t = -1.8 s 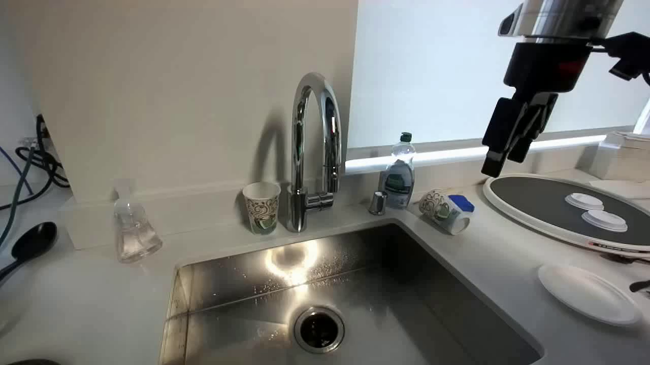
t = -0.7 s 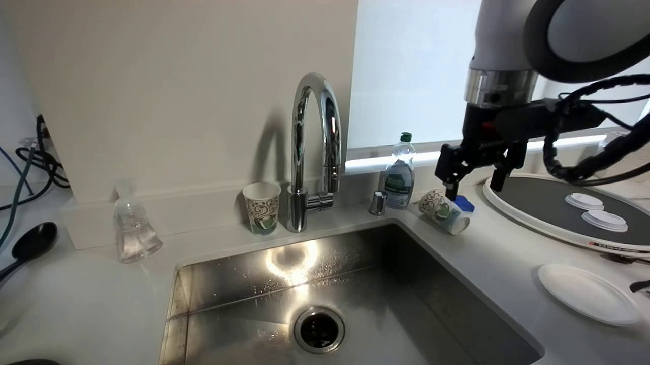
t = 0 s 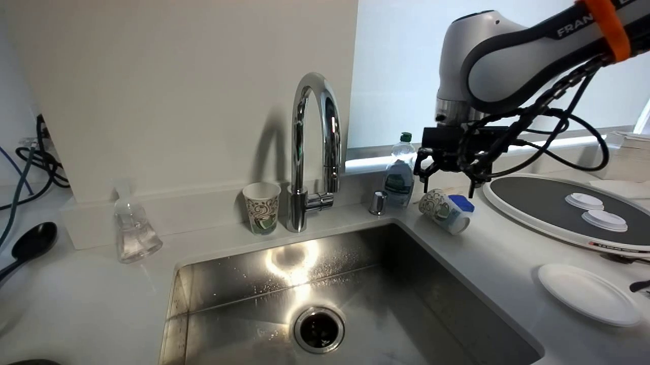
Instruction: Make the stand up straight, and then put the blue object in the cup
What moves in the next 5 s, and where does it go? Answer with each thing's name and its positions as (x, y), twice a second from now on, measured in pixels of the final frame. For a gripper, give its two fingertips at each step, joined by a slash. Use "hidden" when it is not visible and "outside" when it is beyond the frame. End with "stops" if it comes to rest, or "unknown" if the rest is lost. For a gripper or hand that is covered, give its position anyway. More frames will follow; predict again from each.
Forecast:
patterned paper cup: (444, 212) (444, 212) (444, 212) (444, 212) (444, 212) (444, 212) (446, 213) (445, 210) (444, 207) (443, 203) (439, 197)
gripper: (469, 196)/(428, 192) (461, 193)/(426, 183) (460, 195)/(430, 182) (460, 196)/(430, 183) (450, 193)/(422, 179) (453, 194)/(423, 182) (462, 200)/(429, 192) (468, 202)/(434, 197) (464, 202)/(447, 200) (459, 196)/(458, 196) (453, 182)/(452, 181)

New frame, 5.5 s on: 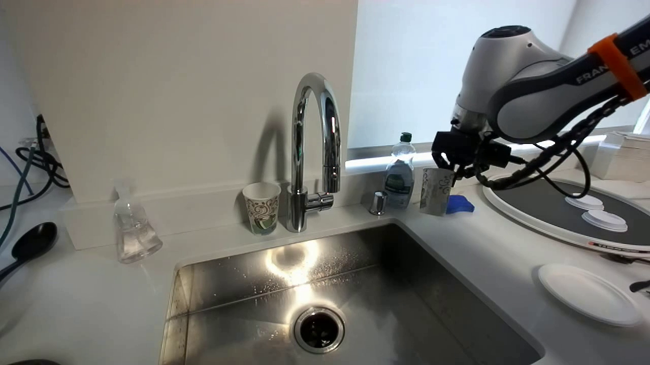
patterned paper cup: (436, 192) (438, 194) (440, 197) (440, 200) (440, 203) (439, 207) (439, 209) stops
gripper: (452, 184)/(450, 184) (461, 179)/(459, 179) (457, 187)/(456, 187) (458, 191)/(457, 190) (456, 192)/(455, 191) (454, 197)/(453, 197) (454, 199)/(453, 199) (464, 202)/(447, 197) (482, 198)/(446, 186) (493, 191)/(458, 176) (494, 192)/(462, 176)

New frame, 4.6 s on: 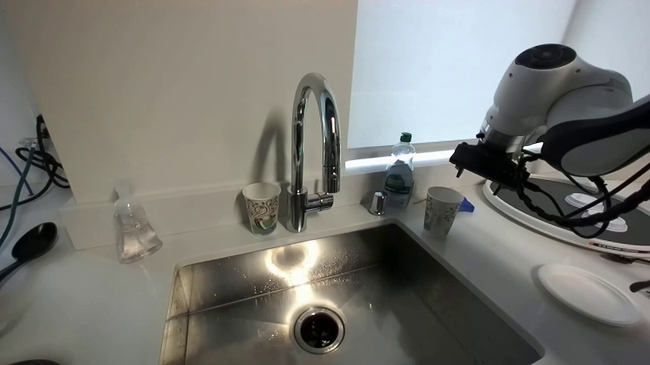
blue sponge: (458, 205) (458, 205) (458, 205) (458, 205) (458, 205) (458, 204) (458, 203) (458, 202) (459, 193) (460, 177) (461, 161)
gripper: (494, 191)/(460, 176) (493, 192)/(461, 176) (498, 195)/(466, 178) (492, 205)/(465, 189) (480, 209)/(457, 192) (473, 211)/(454, 194) (466, 212)/(452, 196) (460, 206)/(454, 200) (463, 198)/(462, 196) (471, 180)/(470, 179) (476, 160)/(474, 158)

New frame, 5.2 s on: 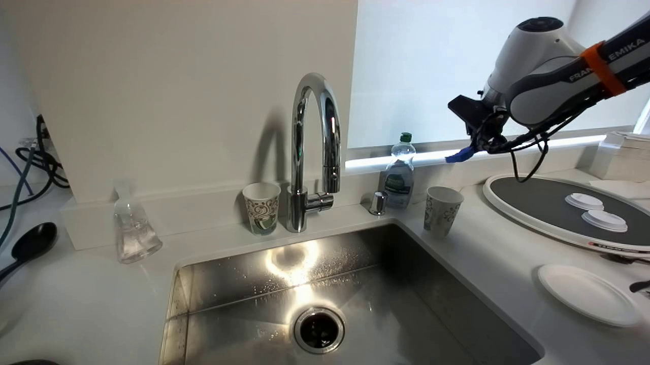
blue sponge: (461, 155) (461, 147) (463, 151) (465, 154) (463, 164) (461, 171) (461, 174) (457, 176) (453, 178) (450, 180) (449, 183)
gripper: (475, 151)/(473, 149) (473, 141)/(471, 139) (475, 146)/(472, 144) (475, 148)/(472, 146) (471, 156)/(468, 155) (469, 164)/(466, 162) (469, 165)/(466, 164) (464, 169)/(461, 168) (461, 170)/(458, 169) (458, 173)/(454, 172) (455, 176)/(452, 175)

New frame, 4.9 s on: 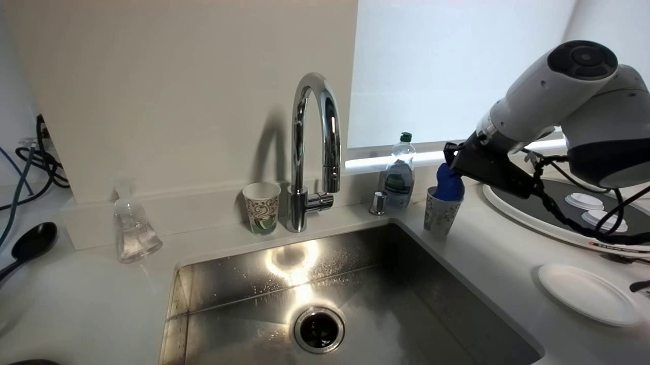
gripper: (456, 176)/(452, 175) (456, 177)/(453, 175) (457, 179)/(454, 178) (457, 181)/(454, 180) (454, 181)/(451, 180) (462, 185)/(442, 178) (471, 186)/(435, 173) (473, 179)/(438, 166) (483, 165)/(448, 153) (482, 155)/(447, 143) (484, 146)/(449, 134)

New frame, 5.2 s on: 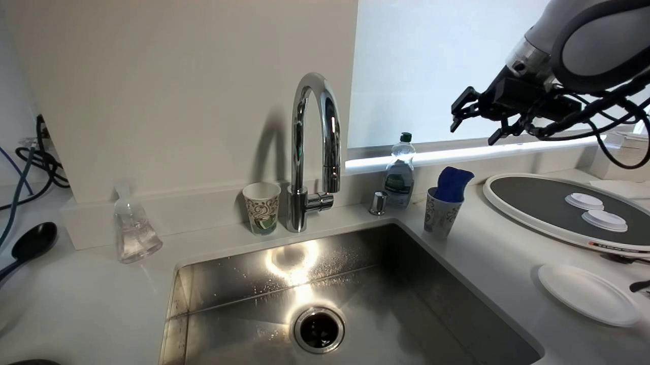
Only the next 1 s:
gripper: (488, 142)/(453, 131) (504, 140)/(468, 131) (510, 141)/(475, 134)

